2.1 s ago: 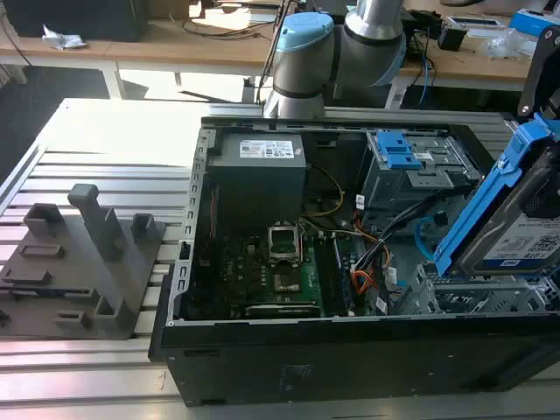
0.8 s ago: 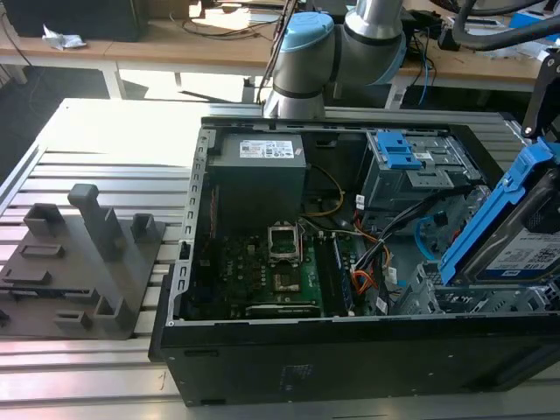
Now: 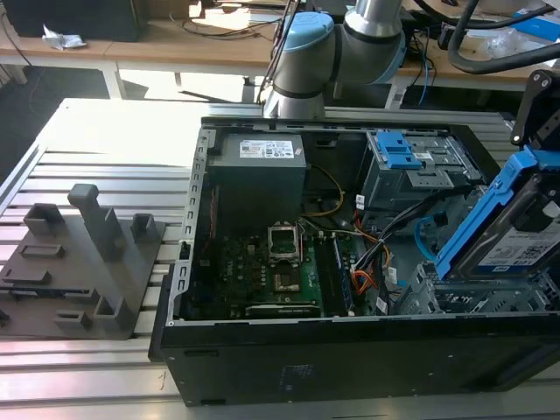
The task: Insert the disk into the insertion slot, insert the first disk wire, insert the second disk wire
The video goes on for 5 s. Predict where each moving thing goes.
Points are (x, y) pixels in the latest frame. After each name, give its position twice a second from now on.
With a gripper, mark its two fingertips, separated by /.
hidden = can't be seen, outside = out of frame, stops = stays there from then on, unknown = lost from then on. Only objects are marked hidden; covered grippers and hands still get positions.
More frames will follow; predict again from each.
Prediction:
hard disk in blue caddy: (522, 220) (514, 223) (507, 228) (502, 234) (497, 239) (492, 244) (487, 249) (477, 264) (458, 293) stops
gripper: (510, 204)/(526, 228) (503, 206)/(518, 228) (497, 210)/(512, 233) (493, 214)/(507, 236) (487, 223)/(500, 244) (482, 230)/(494, 251) (476, 237)/(488, 258) stops

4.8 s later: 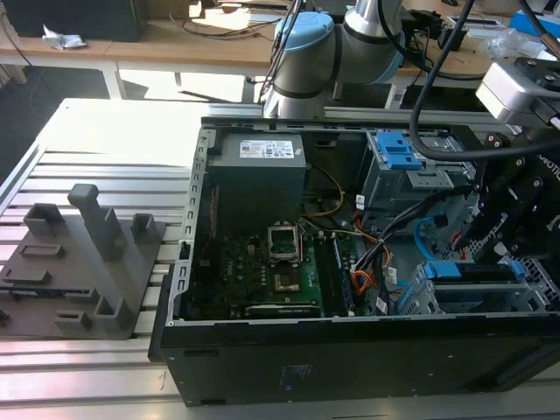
gripper: (474, 237)/(488, 262) (479, 247)/(482, 252) (480, 249)/(481, 250) (483, 248)/(483, 249) (484, 252)/(484, 253) (485, 253)/(485, 253) (485, 253)/(485, 253) (485, 253)/(485, 253) (480, 245)/(490, 261) (481, 242)/(491, 258) (479, 224)/(488, 239)

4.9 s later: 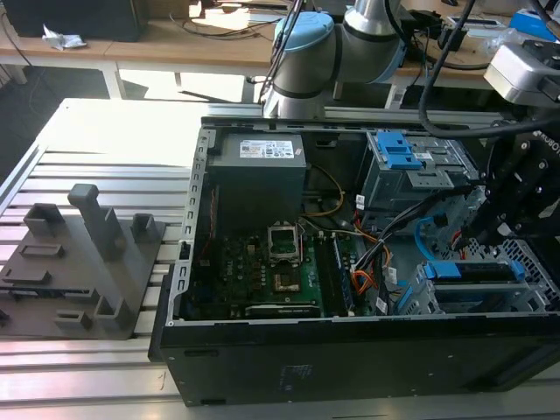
gripper: (481, 227)/(490, 242) (470, 212)/(479, 227) (468, 209)/(476, 223) (474, 214)/(482, 227) (474, 219)/(482, 233) (474, 220)/(482, 233) (476, 224)/(479, 229) (476, 224)/(479, 229) (478, 227)/(481, 232) (488, 243)/(491, 248) (494, 252)/(497, 258)

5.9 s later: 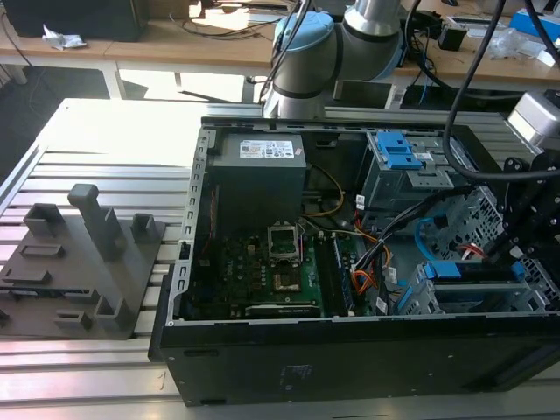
gripper: (500, 255)/(503, 260) (501, 253)/(504, 258) (500, 254)/(503, 259) (500, 254)/(503, 259) (500, 254)/(503, 259) (499, 256)/(502, 261) (498, 258)/(501, 263) (497, 259)/(500, 264) (496, 256)/(502, 267) (507, 242)/(513, 252) (523, 223)/(524, 224)

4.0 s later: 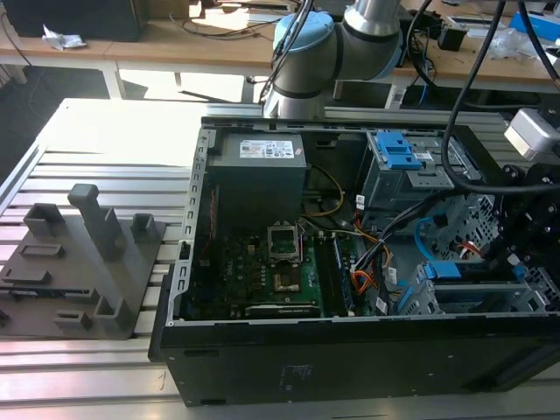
gripper: (496, 256)/(502, 267) (507, 242)/(513, 252) (523, 223)/(524, 224) (524, 223)/(524, 223) (524, 222)/(524, 223) (524, 222)/(525, 223) (518, 215)/(529, 230) (506, 216)/(517, 231) (479, 218)/(489, 233) (455, 219)/(463, 235) (433, 217)/(441, 232)

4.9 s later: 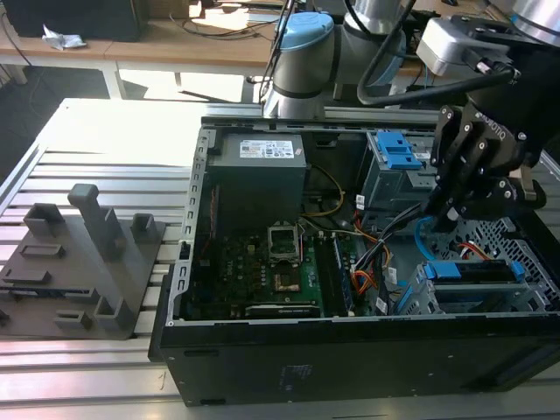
gripper: (433, 217)/(441, 232) (432, 219)/(442, 234) (431, 215)/(441, 229) (431, 208)/(440, 222) (431, 205)/(440, 218) (433, 205)/(443, 218) (436, 208)/(446, 220) (440, 212)/(450, 224) (441, 217)/(452, 228) stops

